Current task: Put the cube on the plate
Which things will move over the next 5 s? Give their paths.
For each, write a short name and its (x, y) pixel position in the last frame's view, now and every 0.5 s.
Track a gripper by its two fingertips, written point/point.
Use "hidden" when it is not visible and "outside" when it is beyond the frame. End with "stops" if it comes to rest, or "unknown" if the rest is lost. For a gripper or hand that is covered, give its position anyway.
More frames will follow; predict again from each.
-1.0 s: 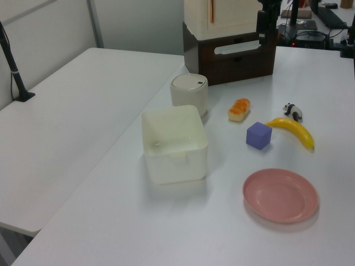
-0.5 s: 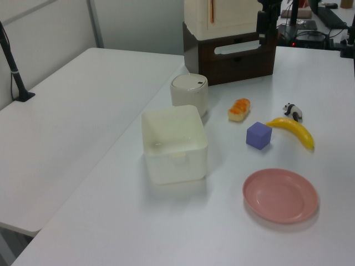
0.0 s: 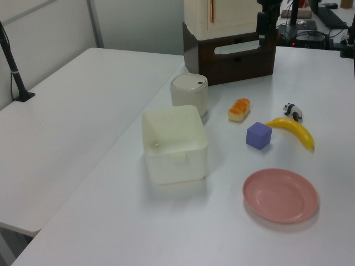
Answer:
purple cube: (259, 135) (259, 135) (259, 135) (259, 135) (259, 135) (259, 135) (259, 135) (258, 136) (269, 138) (284, 166) (291, 182)
gripper: (272, 34)/(263, 45) (270, 37)/(263, 49) (267, 53)/(263, 65) (266, 87)/(263, 101) (269, 104)/(259, 118) (267, 115)/(253, 129) (266, 121)/(253, 135) (261, 131)/(252, 141) (266, 131)/(266, 142) (277, 158)/(285, 171) (269, 154)/(284, 176)

